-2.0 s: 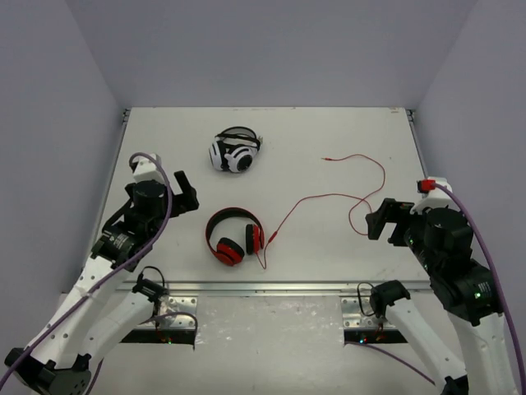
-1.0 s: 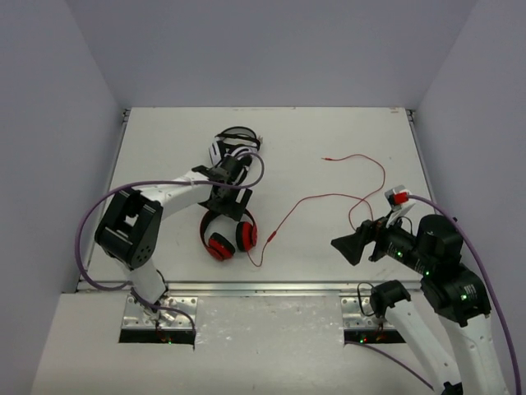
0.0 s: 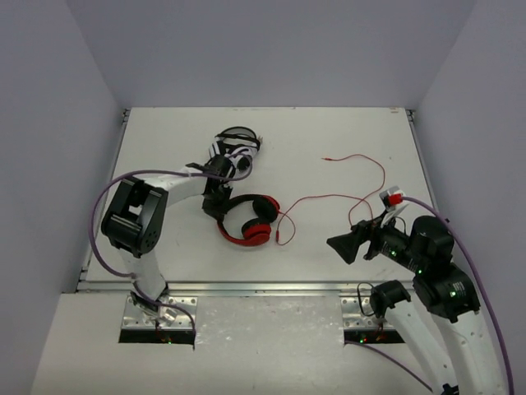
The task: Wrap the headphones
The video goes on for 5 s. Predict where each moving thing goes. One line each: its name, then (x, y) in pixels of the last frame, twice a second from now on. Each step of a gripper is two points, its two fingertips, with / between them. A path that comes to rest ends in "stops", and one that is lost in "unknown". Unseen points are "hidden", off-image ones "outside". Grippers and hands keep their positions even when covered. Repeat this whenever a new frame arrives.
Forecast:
red and black headphones: (248, 221) (242, 208) (234, 195) (227, 181) (216, 166) (223, 157) (248, 199) (278, 258) (287, 268) (287, 266) (293, 249)
thin red headphone cable: (335, 197) (334, 195) (334, 193) (332, 189) (329, 186) (327, 184) (339, 193) (340, 209) (342, 211) (338, 210) (333, 206)
robot's left gripper: (221, 220)/(221, 220) (210, 203)/(210, 203) (198, 189)/(199, 189) (190, 176)/(191, 176) (177, 164)/(178, 164) (178, 152)/(179, 152) (223, 182)/(224, 182) (259, 223)/(260, 224) (268, 234)/(268, 235) (271, 229)/(271, 230) (270, 212)/(271, 213)
robot's right gripper: (329, 239)/(350, 228) (300, 238)/(312, 225) (267, 234)/(278, 213) (262, 218)/(274, 198) (278, 215)/(282, 209) (289, 216)/(289, 216) (321, 194)/(321, 194) (311, 208)/(311, 208) (305, 204)/(305, 204) (293, 211)/(293, 211) (281, 211)/(282, 208)

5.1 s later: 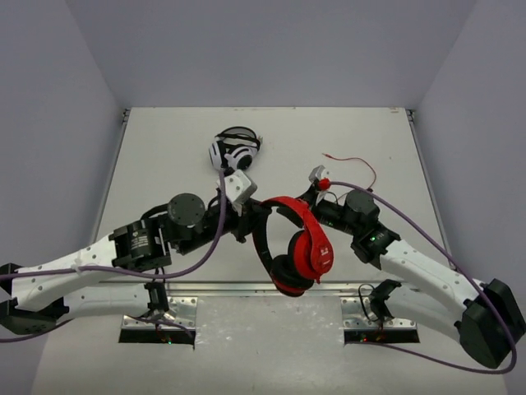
red and black headphones: (293, 246) (286, 184) (273, 122) (261, 129) (263, 178) (278, 222) (283, 221) (284, 215) (280, 223) (278, 207) (266, 152)
thin red headphone cable: (332, 206) (301, 189) (286, 172) (285, 171) (290, 185) (298, 203) (299, 203) (294, 202) (289, 210) (276, 201) (254, 176)
robot's left gripper: (269, 207)/(270, 208) (244, 157)/(245, 157) (222, 111)/(223, 111) (217, 115)/(217, 114) (228, 184)/(229, 184) (248, 211)/(249, 211) (243, 204)/(244, 204) (246, 203)/(248, 204) (247, 205)/(248, 205) (245, 180)/(246, 181) (220, 142)/(222, 141)
robot's right gripper: (277, 209)/(279, 207) (267, 197)/(267, 197) (268, 226)/(268, 226) (264, 230)/(264, 230) (276, 213)/(276, 213) (298, 195)/(298, 195) (307, 182)/(307, 182) (311, 171)/(312, 171) (287, 188)/(289, 185) (265, 189)/(267, 183) (261, 205)/(261, 205)

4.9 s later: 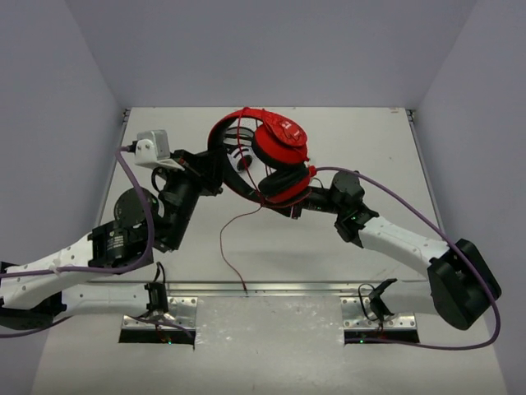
red and black headphones: (265, 156) (268, 138) (267, 137) (271, 140) (272, 142) (265, 135) (258, 108) (248, 151) (263, 212) (274, 218) (286, 226)
thin red headphone cable: (251, 181) (265, 162) (263, 163) (270, 163) (269, 164) (263, 163) (261, 164) (259, 192) (268, 226) (284, 211) (291, 215)
robot's left gripper: (223, 148)/(224, 148) (224, 136)/(226, 136) (222, 136)/(223, 135) (225, 138)/(226, 138) (225, 139)/(226, 138) (217, 134)/(219, 134) (214, 104)/(215, 103) (199, 141)/(200, 140) (228, 198)/(229, 198) (236, 211)/(236, 212) (248, 211)/(249, 212)
robot's right gripper: (261, 202)/(261, 202) (260, 204)/(260, 204) (265, 210)/(270, 197) (258, 220)/(262, 195) (253, 206)/(255, 194) (255, 210)/(255, 210) (249, 238)/(249, 238) (252, 232)/(252, 232) (269, 203)/(269, 203) (298, 171)/(298, 171) (297, 176)/(297, 176)

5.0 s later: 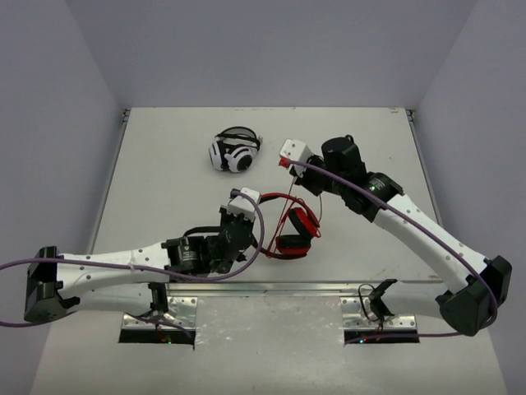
red and black headphones: (286, 226) (284, 209) (289, 177) (281, 143) (280, 126) (285, 172) (291, 218) (293, 230) (292, 236) (282, 249) (278, 244)
thin red headphone cable: (291, 216) (286, 204) (284, 171) (280, 143) (277, 134) (283, 176) (290, 220) (290, 230) (288, 234) (281, 243) (278, 238)
robot's left gripper: (248, 210)/(249, 210) (244, 193)/(245, 193) (244, 151)/(245, 151) (229, 134)/(230, 134) (228, 118)/(229, 118) (241, 166)/(242, 166) (266, 201)/(266, 202) (272, 211)/(273, 212) (270, 216)/(270, 216) (256, 231)/(257, 232) (249, 230)/(250, 230)
robot's right gripper: (298, 175)/(298, 175) (286, 174)/(286, 173) (271, 180)/(271, 180) (266, 196)/(266, 196) (259, 215)/(259, 215) (275, 219)/(275, 219) (289, 229)/(289, 229) (292, 227)/(292, 227) (290, 224)/(290, 224) (291, 216)/(291, 215) (290, 212)/(290, 212)

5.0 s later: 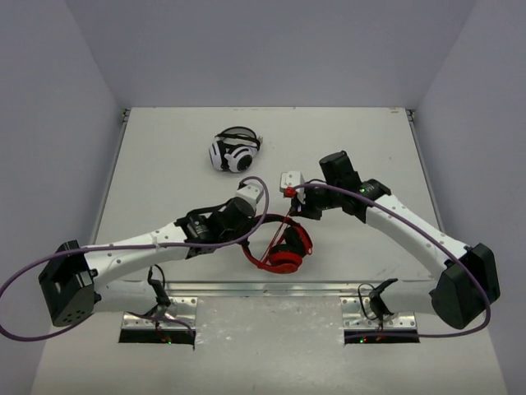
red and black headphones: (278, 244) (273, 237) (274, 235) (271, 234) (274, 225) (283, 219) (298, 222) (301, 224) stops
thin red headphone cable: (278, 238) (275, 232) (275, 231) (272, 230) (275, 220) (283, 215) (297, 218) (301, 220) stops
robot's left gripper: (249, 230)/(250, 230) (244, 220)/(244, 220) (247, 209)/(248, 210) (247, 210)/(247, 211) (245, 205)/(246, 205) (259, 198)/(260, 198) (288, 198)/(288, 199) (298, 201)/(298, 202) (284, 181)/(299, 198) (256, 148)/(284, 154) (248, 206)/(276, 207)
robot's right gripper: (290, 212)/(290, 212) (287, 213)/(287, 211) (289, 212)/(290, 206) (291, 219)/(295, 193) (301, 200)/(315, 179) (330, 165)/(357, 159) (328, 185)/(353, 179) (326, 202)/(350, 195) (328, 204)/(352, 198) (336, 205)/(362, 202) (334, 212)/(360, 211)

